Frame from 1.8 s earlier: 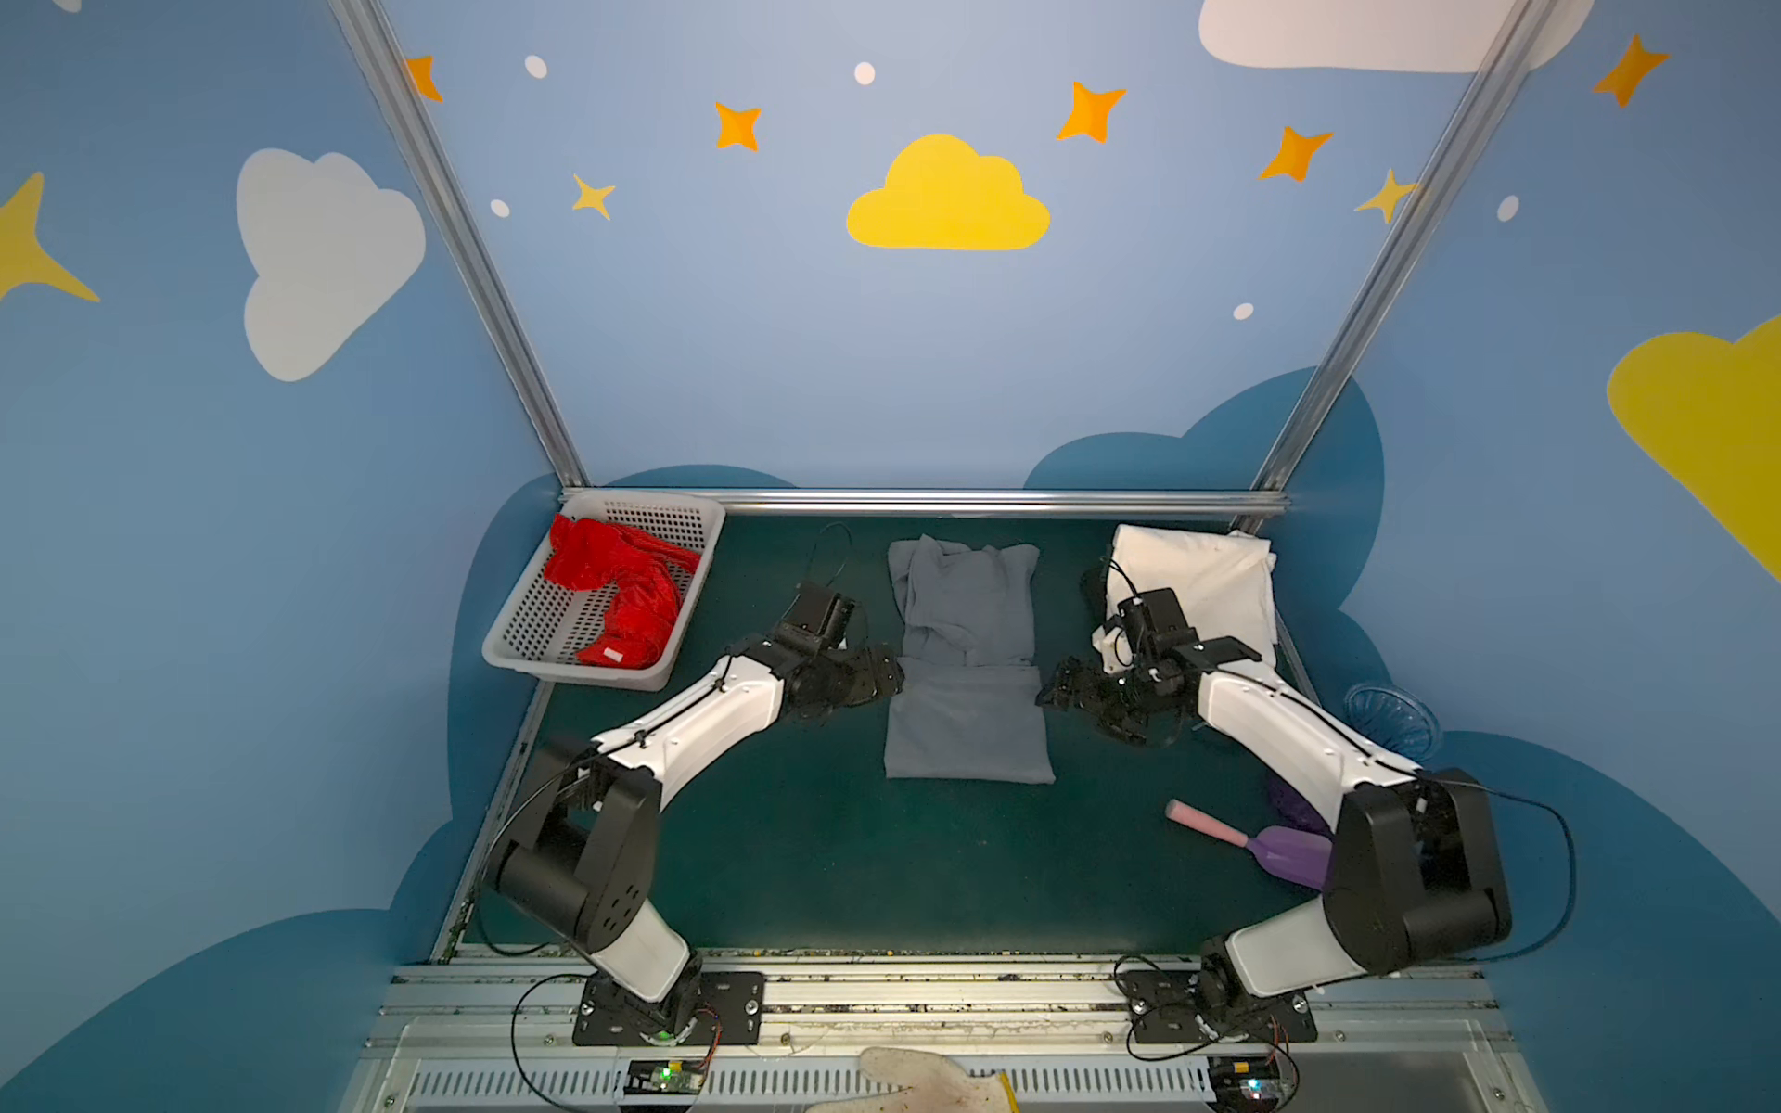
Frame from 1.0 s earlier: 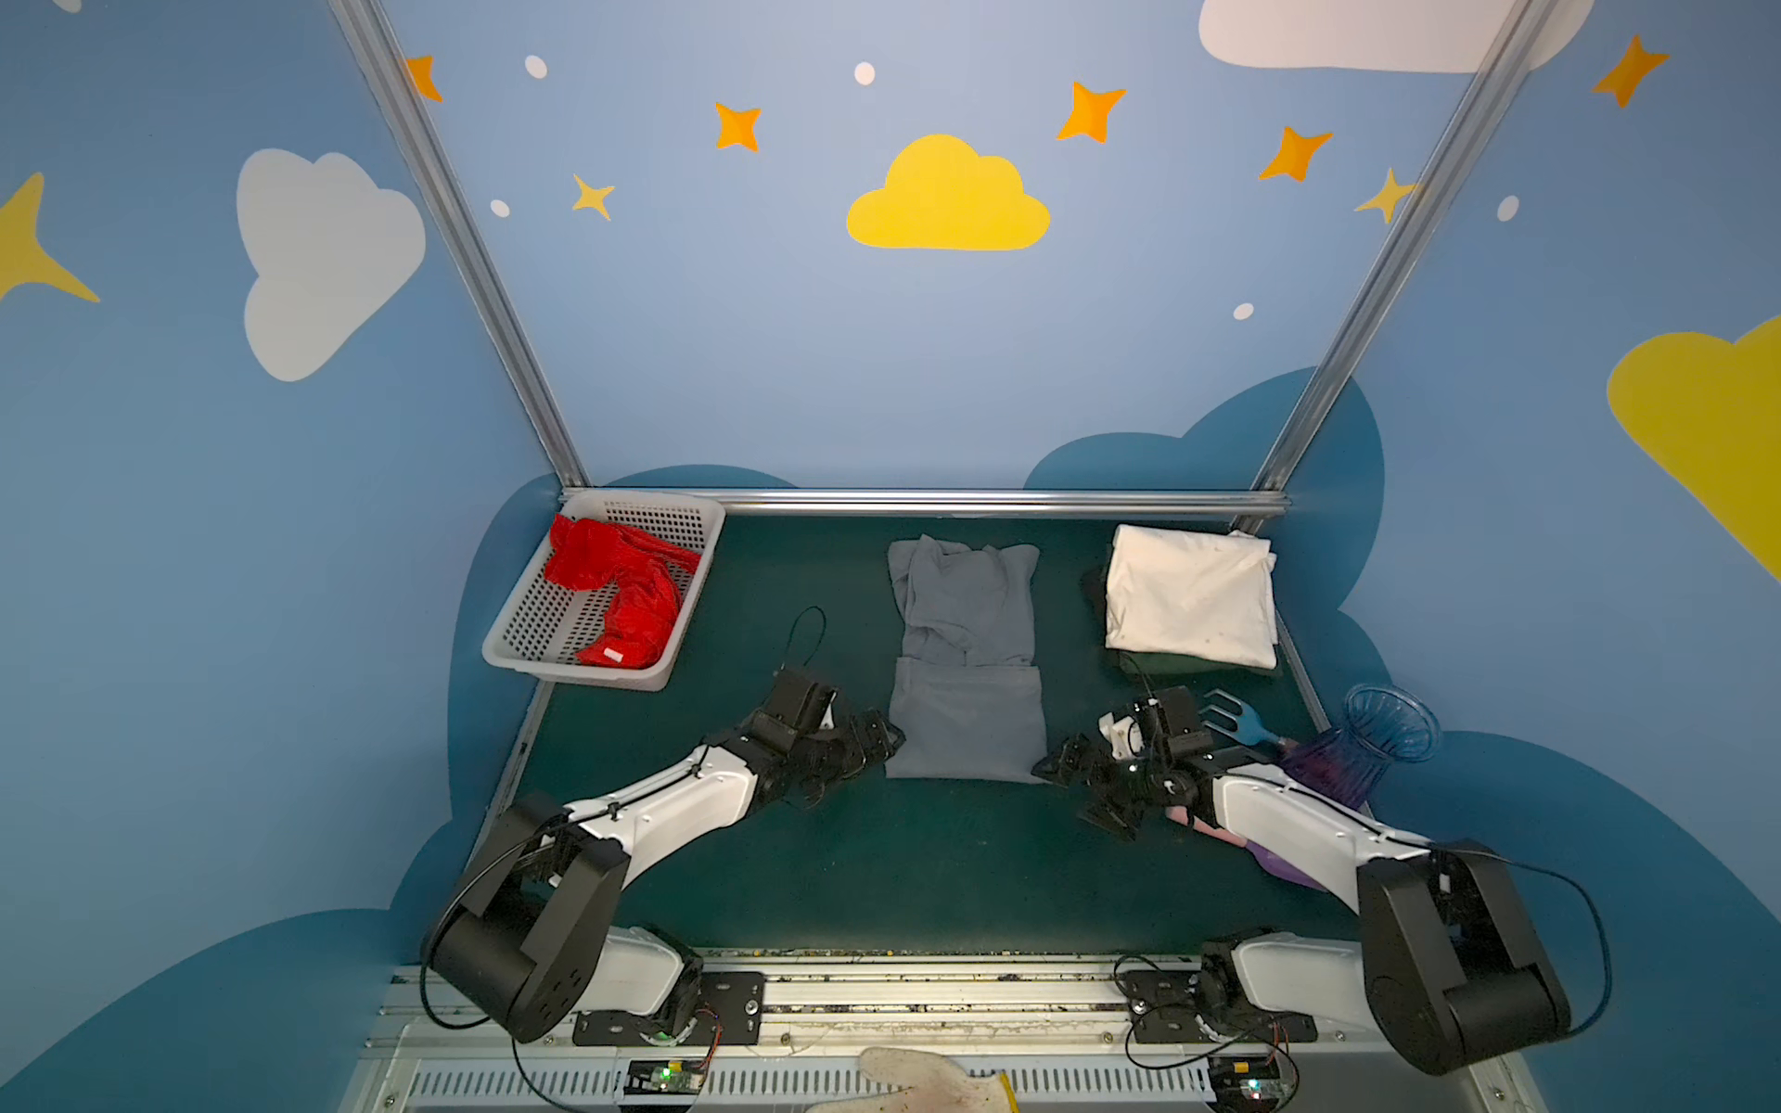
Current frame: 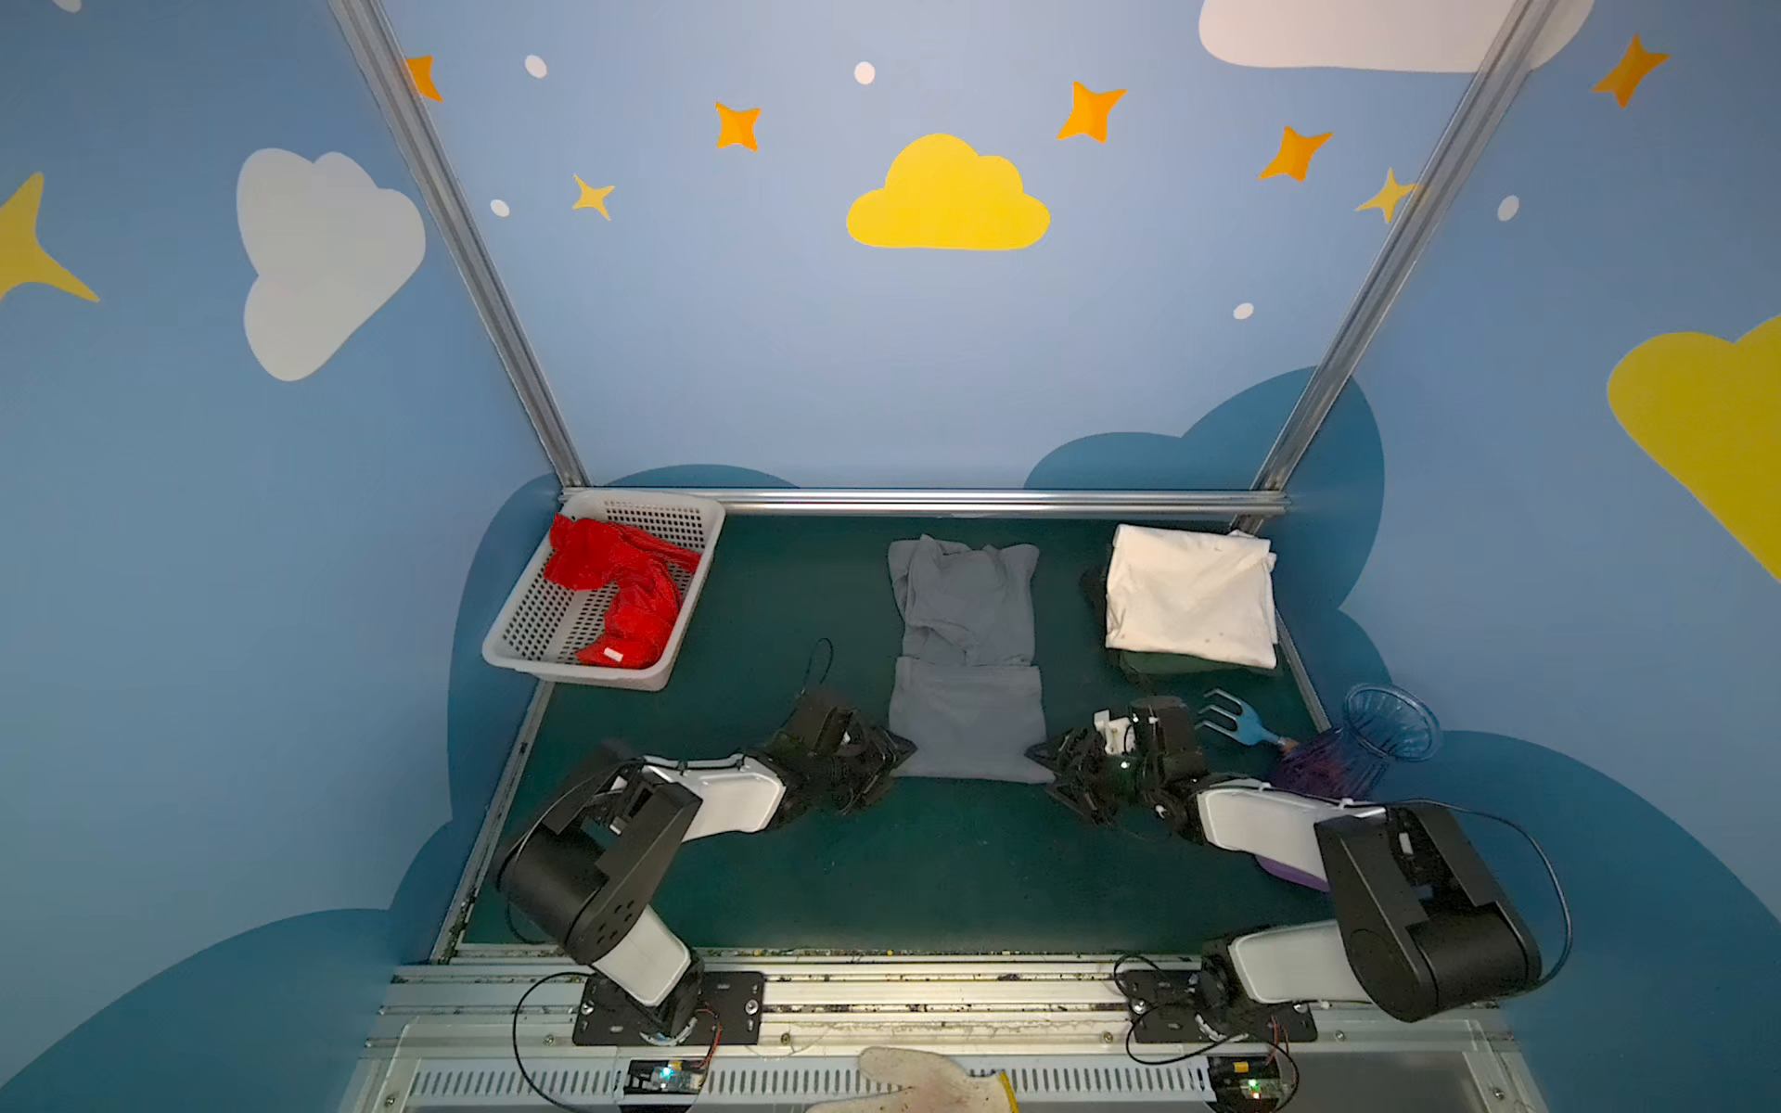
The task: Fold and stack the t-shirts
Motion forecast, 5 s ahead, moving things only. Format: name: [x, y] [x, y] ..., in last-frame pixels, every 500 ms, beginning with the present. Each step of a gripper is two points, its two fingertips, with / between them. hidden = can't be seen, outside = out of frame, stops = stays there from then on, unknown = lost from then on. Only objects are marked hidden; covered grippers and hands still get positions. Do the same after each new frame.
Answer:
gray t-shirt: [966, 662] [966, 662] [968, 662] [966, 684] [954, 729] [957, 762] [950, 726] [949, 715] [949, 712] [949, 707] [952, 696]
left gripper: [913, 746]/[882, 787] [910, 757]/[899, 771] [910, 760]/[904, 765] [902, 787]/[896, 796] [893, 843]/[888, 854] [888, 871]/[882, 882] [878, 787]/[875, 799] [879, 733]/[874, 742] [879, 686]/[874, 694] [890, 646]/[885, 654] [890, 587]/[851, 620]
right gripper: [1027, 751]/[1058, 799] [1030, 765]/[1043, 782] [1030, 768]/[1035, 776] [1032, 793]/[1041, 801] [1038, 824]/[1046, 832] [1052, 851]/[1060, 863] [1047, 790]/[1053, 801] [1035, 729]/[1041, 738] [1021, 682]/[1029, 691] [1010, 654]/[1019, 662] [1002, 593]/[1055, 618]

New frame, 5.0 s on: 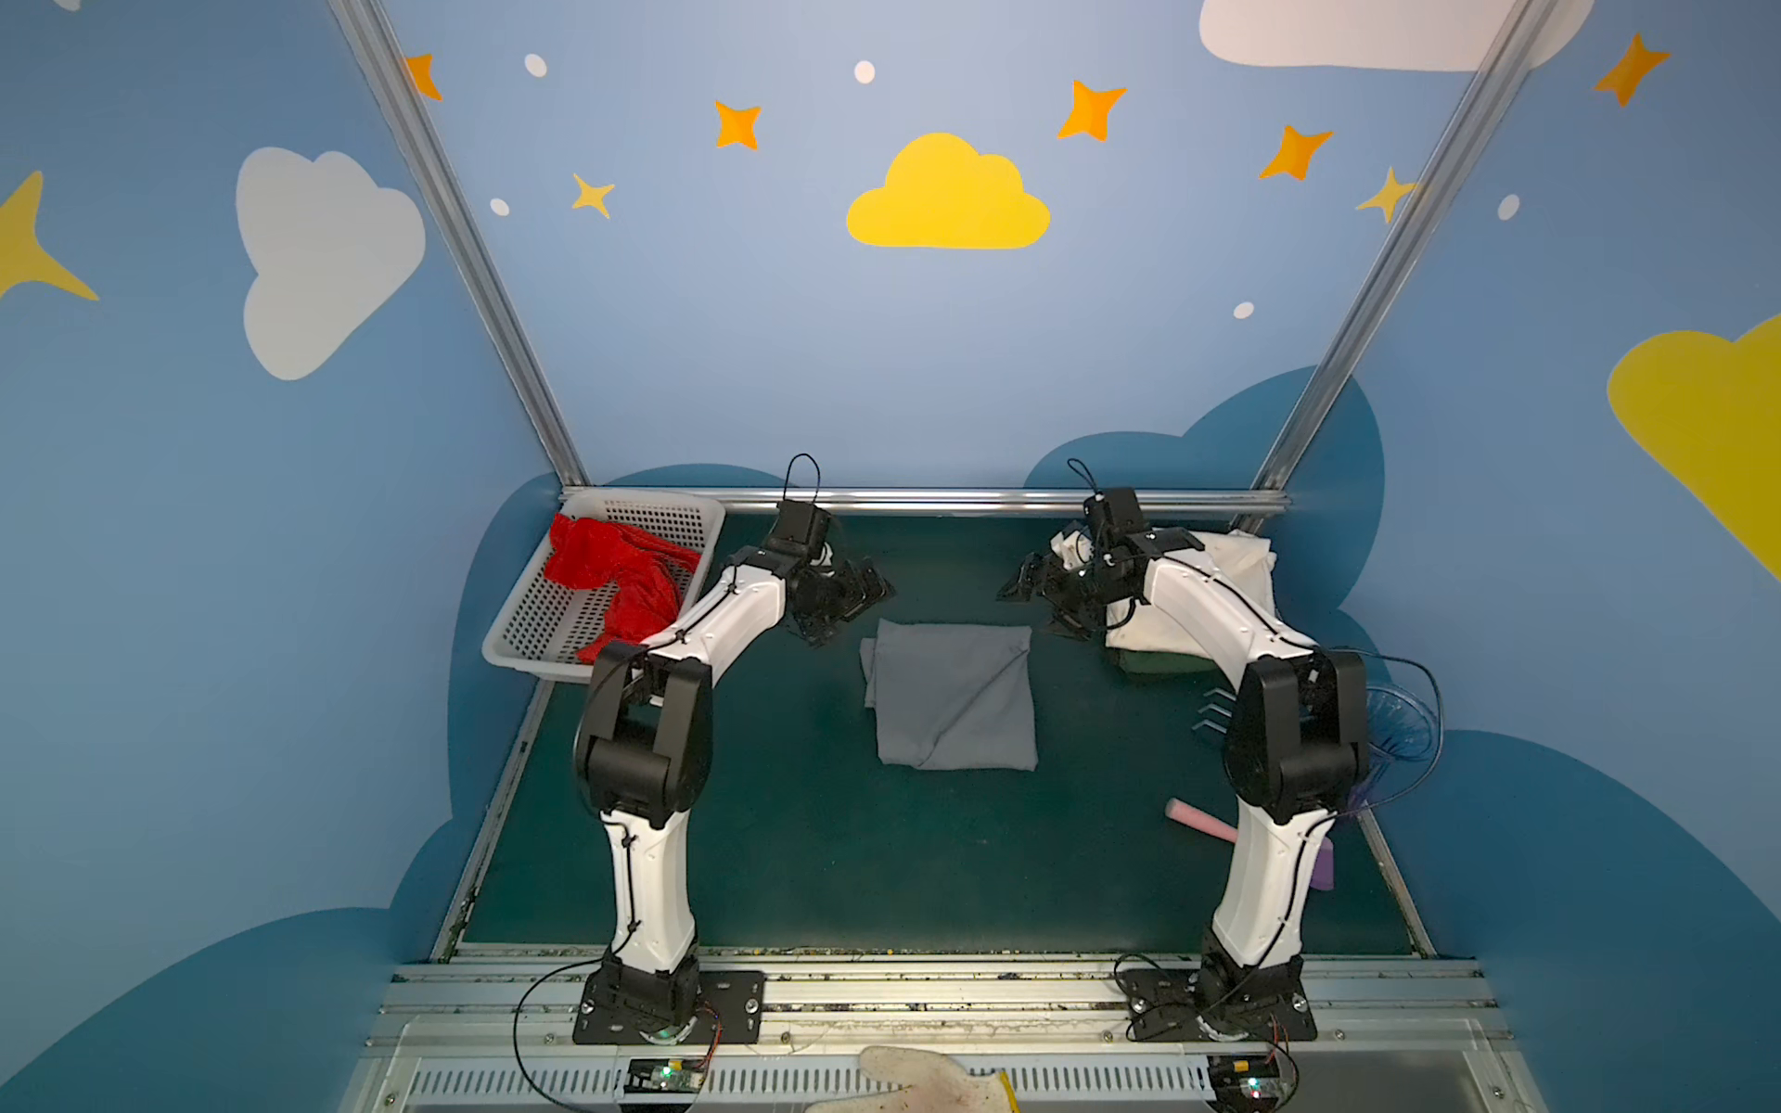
gray t-shirt: [952, 696] [952, 696] [952, 696] [952, 696] [952, 696] [951, 698] [947, 705] [943, 710] [940, 708] [935, 703] [988, 650]
left gripper: [890, 587]/[851, 620] [902, 690]/[860, 726] [898, 730]/[858, 766] [897, 753]/[863, 785] [896, 752]/[876, 771] [884, 753]/[875, 761] [872, 754]/[852, 772] [857, 752]/[820, 788] [834, 749]/[795, 788] stops
right gripper: [1002, 593]/[1055, 618] [1013, 684]/[1066, 715] [1009, 730]/[1054, 766] [1007, 754]/[1042, 788] [1012, 750]/[1032, 770] [1020, 752]/[1028, 761] [1019, 746]/[1041, 766] [1009, 718]/[1050, 753] [992, 693]/[1024, 717] [980, 687]/[994, 696] [1009, 620]/[1017, 630]

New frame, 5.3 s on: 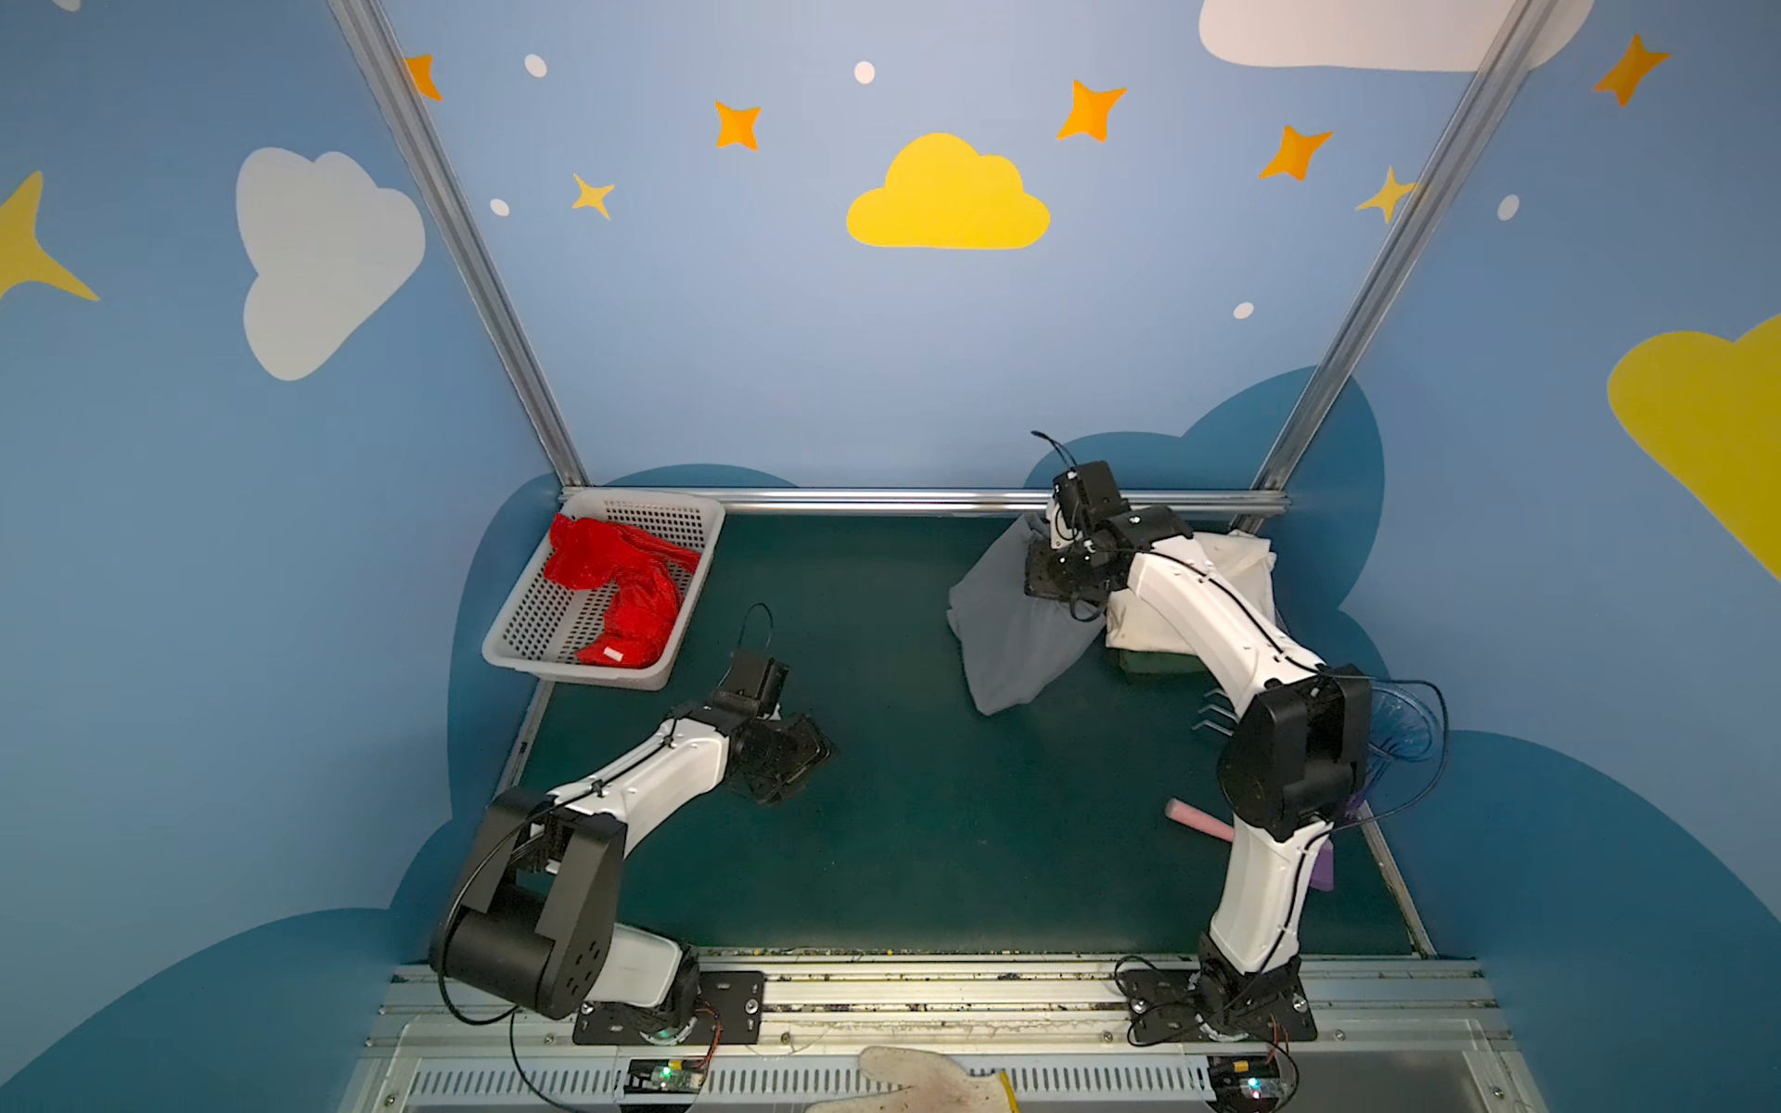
gray t-shirt: [1024, 615] [1110, 562] [1177, 540] [1177, 577] stops
left gripper: [832, 751]/[793, 787] [835, 748]/[796, 785] [835, 748]/[796, 785] [839, 744]/[802, 779] [840, 718]/[811, 750] [818, 682]/[807, 713] [768, 677]/[770, 710] [742, 696]/[740, 727] [741, 696]/[738, 728] [741, 690]/[740, 723] [744, 682]/[744, 715]
right gripper: [1030, 576]/[1035, 587] [1108, 523]/[1113, 534] [1199, 506]/[1205, 518] [1213, 550]/[1220, 561] [1217, 548]/[1238, 570] [1206, 552]/[1239, 583] [1172, 632]/[1203, 658] [1149, 698]/[1174, 725] [1140, 696]/[1158, 727] stops

